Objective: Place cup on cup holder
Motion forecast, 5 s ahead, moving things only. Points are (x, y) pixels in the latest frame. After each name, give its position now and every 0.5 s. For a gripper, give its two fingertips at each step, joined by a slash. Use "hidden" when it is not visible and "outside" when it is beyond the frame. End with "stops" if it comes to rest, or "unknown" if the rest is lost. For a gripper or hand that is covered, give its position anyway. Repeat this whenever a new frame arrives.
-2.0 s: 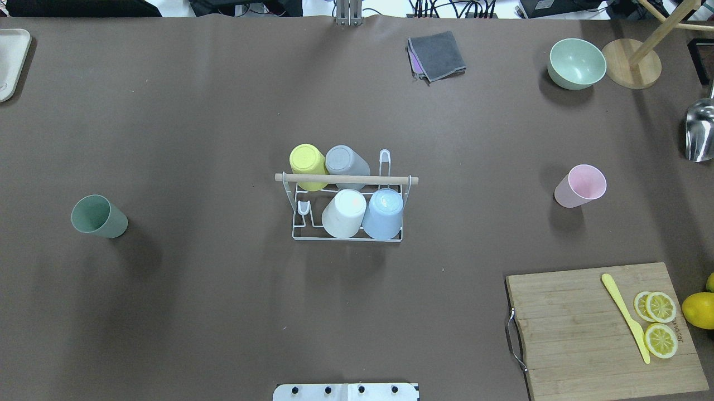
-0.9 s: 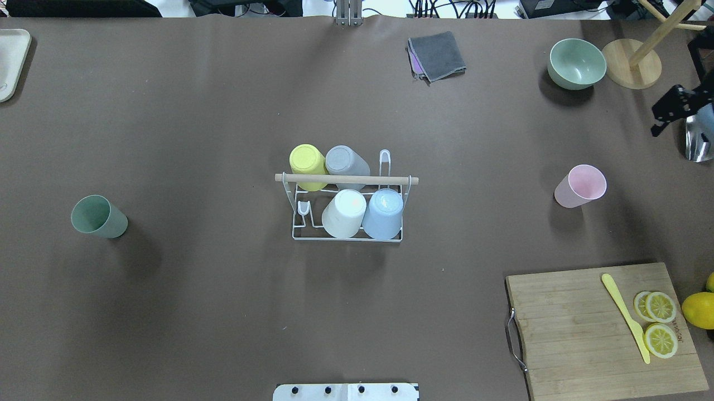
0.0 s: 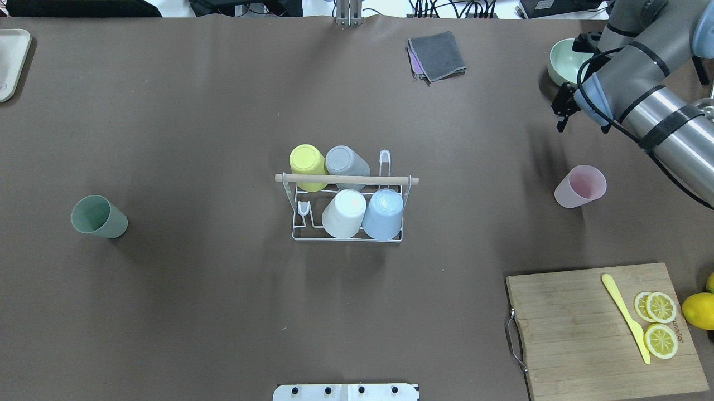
green cup: (99, 217) (99, 217) (99, 217) (99, 217) (99, 217) (99, 217) (99, 217) (96, 228) (90, 212) (78, 157) (66, 78)
pink cup: (580, 186) (580, 186) (580, 186) (580, 186) (580, 186) (580, 186) (580, 186) (582, 172) (567, 146) (544, 123) (527, 96)
robot's left gripper: outside outside/(24, 71) (36, 122)/(81, 119) (69, 149)/(115, 146) (92, 180)/(137, 179) (89, 199)/(134, 200) (83, 217)/(128, 219) (84, 232)/(127, 235) (90, 233)/(123, 232) (75, 163)/(107, 156) (71, 84)/(102, 74)
robot's right gripper: (561, 129)/(602, 130) (551, 155)/(590, 155) (556, 161)/(595, 160) (554, 168)/(592, 166) (554, 176)/(593, 174) (554, 186)/(590, 184) (558, 192)/(590, 190) (560, 181)/(590, 179) (552, 150)/(578, 151) (518, 127)/(535, 131) (515, 95)/(521, 99)

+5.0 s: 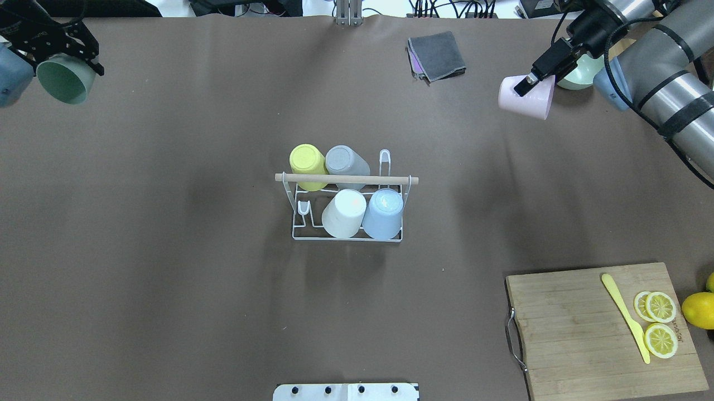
green cup: (66, 78) (94, 29) (143, 0) (221, 36) (270, 100) (289, 158) (293, 182) (296, 198) (299, 214) stops
pink cup: (527, 96) (543, 78) (552, 66) (547, 76) (521, 91) (490, 103) (457, 105) (430, 114) (406, 127) (388, 138) (383, 145)
robot's left gripper: (71, 84)/(102, 74) (94, 17)/(122, 4) outside (208, 9)/(238, 1) (258, 79)/(289, 78) (277, 140)/(309, 141) (281, 166)/(313, 169) (281, 171)/(313, 173) (281, 172)/(313, 175) (263, 169)/(308, 172) (237, 127)/(285, 128)
robot's right gripper: (515, 95)/(521, 99) (543, 79)/(527, 76) (556, 75)/(530, 58) (552, 91)/(528, 62) (523, 110)/(504, 75) (491, 123)/(473, 87) (457, 126)/(439, 91) (423, 127)/(405, 93) (403, 147)/(384, 114) (389, 158)/(369, 126) (385, 164)/(365, 133)

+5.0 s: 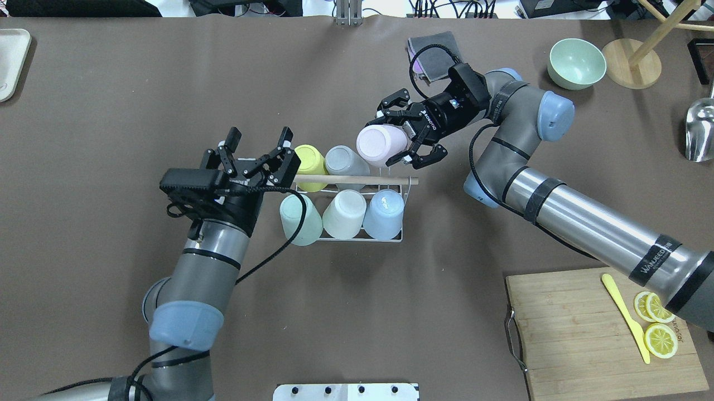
pink cup: (383, 145) (384, 166) stops
robot's left gripper: (237, 127)/(285, 128) (168, 4)/(223, 8) outside/(182, 3) (104, 42)/(154, 45) (53, 82)/(102, 86) outside/(2, 122) outside outside outside outside outside
robot's right gripper: (385, 164)/(365, 133) (392, 169)/(366, 127) (407, 126)/(383, 85) (450, 75)/(423, 71) (515, 59)/(491, 94) (524, 127)/(524, 163) (571, 202)/(589, 223) (659, 203)/(686, 208) outside outside outside

